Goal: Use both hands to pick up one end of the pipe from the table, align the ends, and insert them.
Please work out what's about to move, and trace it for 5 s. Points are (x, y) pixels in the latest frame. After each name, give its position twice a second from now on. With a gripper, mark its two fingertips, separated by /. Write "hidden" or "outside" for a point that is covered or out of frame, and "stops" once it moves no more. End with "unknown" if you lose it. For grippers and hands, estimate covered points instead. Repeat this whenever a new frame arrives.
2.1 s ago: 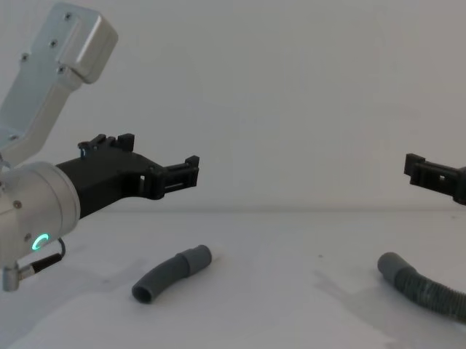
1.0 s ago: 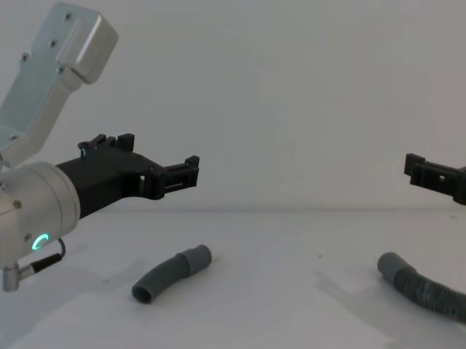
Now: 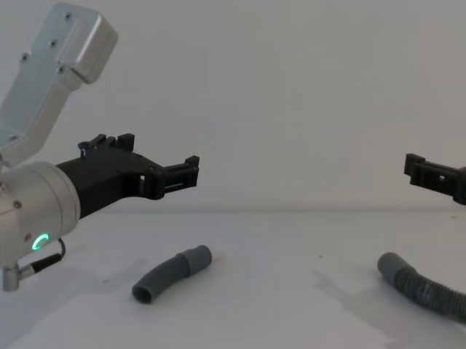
robot's left gripper: (134, 140)/(194, 165) (129, 137)/(189, 160) (142, 143)/(197, 165) (142, 170)/(194, 189) (131, 189)/(183, 203) (142, 210)/(191, 226) (153, 236)/(199, 257) (156, 250)/(201, 274) (155, 246)/(199, 272) (155, 243)/(199, 270) (154, 242)/(198, 269)
robot's right gripper: (409, 158)/outside (407, 161)/outside (408, 177)/outside (403, 203)/(464, 182) (392, 219)/(452, 199) (390, 229)/(449, 210) (391, 234)/(451, 217) (391, 251)/(448, 231) (392, 264)/(448, 242) (390, 282)/(444, 259) (384, 292)/(438, 269)

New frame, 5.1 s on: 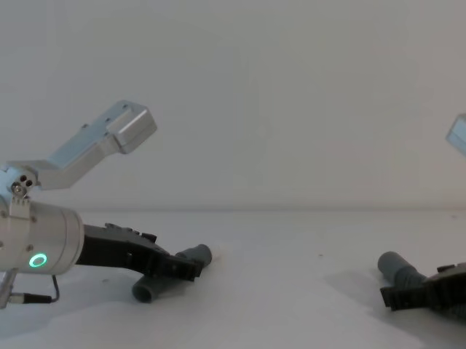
robot's left gripper: (154, 242)/(198, 269) (154, 242)/(198, 269) (153, 255)/(197, 281) (155, 264)/(195, 286) (157, 268)/(193, 287) (158, 270)/(190, 287) (160, 272)/(188, 287) (162, 273)/(185, 286) (163, 274)/(182, 285) stops
robot's right gripper: (383, 292)/(437, 270) (381, 295)/(435, 273) (381, 295)/(435, 273) (380, 295)/(434, 274) (380, 295)/(434, 274) (380, 295)/(434, 274) (385, 293)/(428, 276) (399, 288)/(416, 281) (405, 286)/(414, 282) stops

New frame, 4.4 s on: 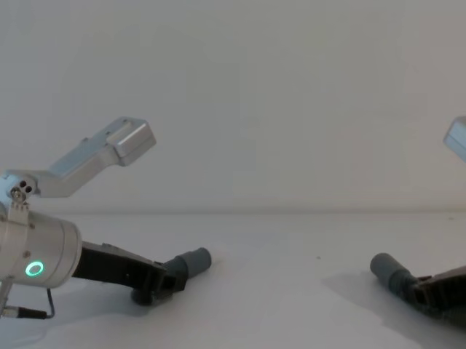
gray hose with white connector: (174, 273) (174, 273) (176, 264) (181, 241) (188, 219) (197, 199) (206, 180) (216, 171) (226, 170) (236, 168) (238, 168)
gray corrugated hose with cuff: (419, 294) (419, 294) (420, 282) (425, 252) (428, 222) (428, 193) (429, 163) (427, 156) (424, 163) (421, 170) (399, 181)
robot's left gripper: (164, 275)/(180, 284) (165, 275)/(179, 284) (165, 275)/(180, 283) (165, 257)/(178, 267) (174, 217)/(183, 231) (177, 197)/(183, 215) (185, 175)/(188, 195) (208, 155)/(210, 176) (223, 156)/(223, 178) (227, 157)/(227, 180) (228, 158)/(228, 181)
robot's right gripper: (405, 286)/(413, 282) (406, 286)/(413, 282) (406, 286)/(413, 282) (410, 259)/(417, 255) (424, 213)/(432, 209) (430, 181)/(437, 174) (429, 158)/(434, 149) (430, 156)/(434, 146) (430, 169)/(432, 158) (428, 175)/(430, 164) (402, 188)/(403, 177)

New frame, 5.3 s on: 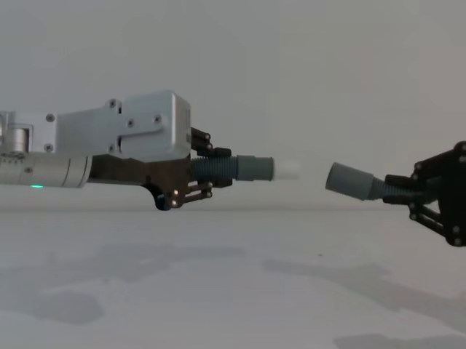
gray hose with white connector: (238, 169) (237, 176) stops
gray corrugated hose with cuff: (379, 189) (376, 183) (380, 188) (373, 194) (366, 196) (360, 195) (353, 193) (349, 193) (346, 193) (343, 193) (340, 191)
robot's left gripper: (228, 158)/(228, 181) (227, 165)/(226, 188) stops
robot's right gripper: (384, 194)/(385, 183) (382, 187)/(383, 176) (389, 199)/(390, 188) (378, 203)/(378, 192) (369, 202)/(369, 191) (363, 201)/(363, 190) (357, 196)/(357, 185) (352, 198)/(352, 187) (350, 198)/(349, 187) (346, 198)/(346, 187) (343, 194)/(343, 184)

